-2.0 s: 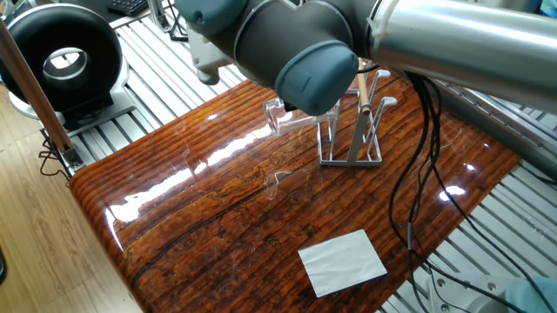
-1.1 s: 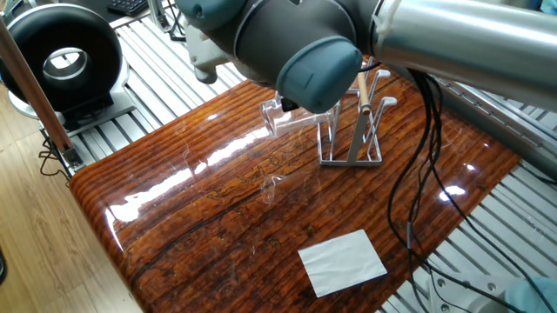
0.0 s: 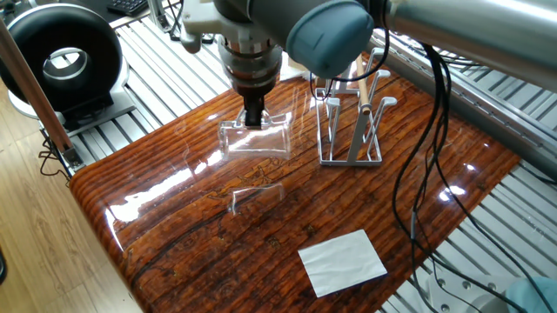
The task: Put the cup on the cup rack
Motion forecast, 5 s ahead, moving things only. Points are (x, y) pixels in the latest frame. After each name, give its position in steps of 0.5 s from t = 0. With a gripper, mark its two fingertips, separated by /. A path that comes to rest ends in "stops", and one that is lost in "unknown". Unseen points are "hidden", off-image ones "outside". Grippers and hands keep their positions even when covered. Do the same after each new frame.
clear glass cup: (254, 138) (250, 139) (247, 140) (251, 135) (256, 126) (254, 131) (249, 145) (245, 158) stops
gripper: (257, 115)/(257, 115) (249, 114)/(249, 113) (249, 119)/(249, 118) (254, 110)/(254, 109) (261, 98)/(262, 98) (248, 113)/(248, 112) (242, 132)/(242, 132) (240, 142)/(241, 142) (242, 146)/(242, 146) stops

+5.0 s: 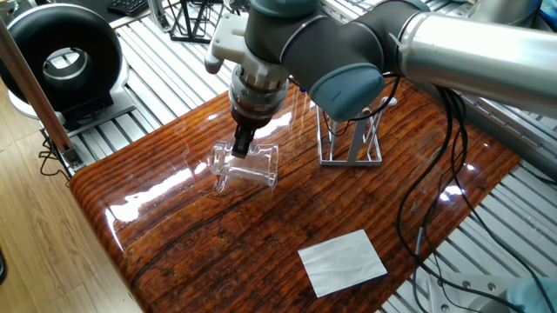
gripper: (241, 146)/(242, 144) (239, 152)/(244, 137) (238, 154)/(242, 138) (237, 157)/(241, 142) (236, 160)/(240, 144) stops

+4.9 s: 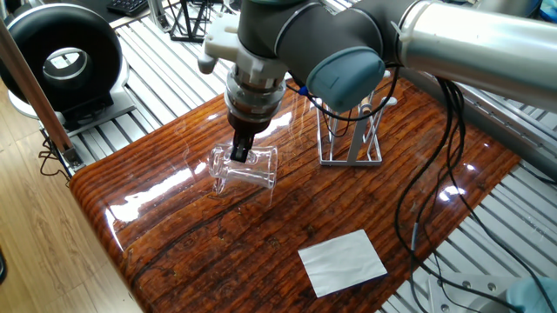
clear glass cup: (244, 164) (244, 164) (245, 165) (245, 157) (244, 148) (244, 140) (248, 115) (254, 96) (256, 85) (250, 74) (245, 71)
gripper: (238, 162)/(243, 148) (237, 163)/(241, 149) (239, 156)/(239, 156) (241, 155)/(241, 154) (241, 148)/(241, 147) (241, 131)/(241, 131) (248, 113)/(248, 112) (254, 99)/(254, 99) (256, 84)/(256, 84) (252, 72)/(252, 72) (246, 70)/(246, 69)

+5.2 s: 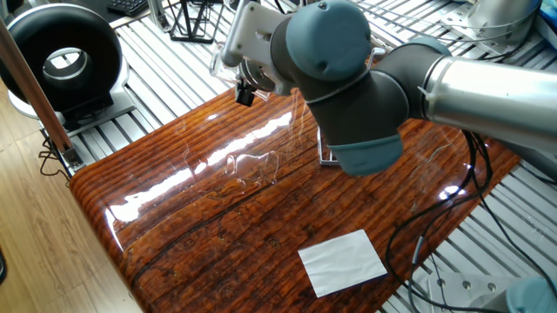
clear glass cup: (244, 70) (256, 93) (265, 115) (268, 121) (271, 127) (272, 126) (264, 99) (256, 72) (255, 61) (260, 59) (267, 60)
gripper: (245, 72)/(246, 72) (255, 93)/(255, 93) (262, 114)/(262, 114) (267, 133)/(267, 133) (269, 142)/(269, 142) (267, 118)/(267, 118) (262, 88)/(262, 88) (255, 68)/(255, 67) (255, 57)/(255, 57) (260, 57)/(260, 57) (269, 60)/(269, 59)

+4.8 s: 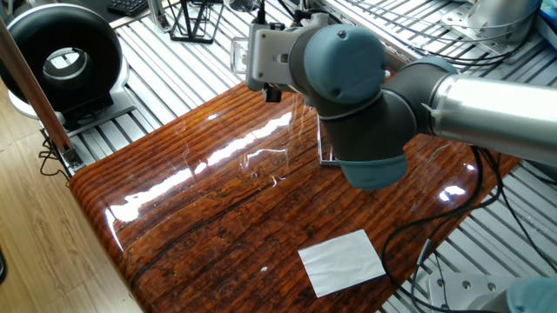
clear glass cup: (263, 58) (273, 62) (272, 63) (257, 57) (248, 56) (245, 58) (248, 62) (249, 64) (250, 67) (250, 70) (250, 74)
gripper: (265, 59)/(265, 58) (274, 62)/(274, 61) (273, 61)/(273, 60) (261, 54)/(261, 54) (254, 59)/(254, 58) (251, 63)/(252, 62) (249, 68)/(250, 68) (250, 69)/(251, 69) (249, 71)/(249, 70) (250, 74)/(251, 74) (252, 78)/(252, 77)

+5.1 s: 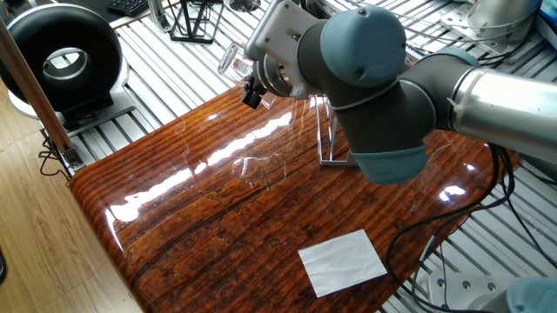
clear glass cup: (250, 74) (258, 72) (266, 70) (281, 66) (288, 66) (291, 66) (291, 65) (295, 66) stops
gripper: (252, 78)/(252, 77) (254, 80)/(254, 79) (265, 74)/(266, 74) (284, 71)/(284, 71) (292, 70)/(292, 70) (296, 70)/(297, 69) (293, 66)/(294, 65) (297, 66)/(298, 65) (300, 64)/(300, 64) stops

